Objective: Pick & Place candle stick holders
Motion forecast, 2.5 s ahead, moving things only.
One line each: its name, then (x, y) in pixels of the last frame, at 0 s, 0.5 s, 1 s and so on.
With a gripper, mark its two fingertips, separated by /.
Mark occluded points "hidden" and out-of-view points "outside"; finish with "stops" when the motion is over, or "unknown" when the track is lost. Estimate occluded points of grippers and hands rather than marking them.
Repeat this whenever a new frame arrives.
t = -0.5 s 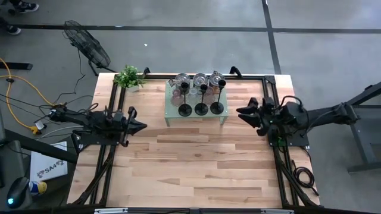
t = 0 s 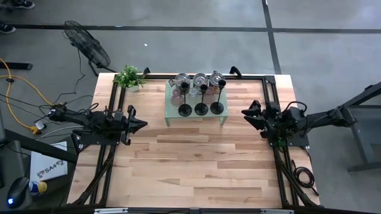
robot's right gripper: (244, 116)/(241, 112) (246, 120)/(243, 115) (241, 129)/(239, 125) stops

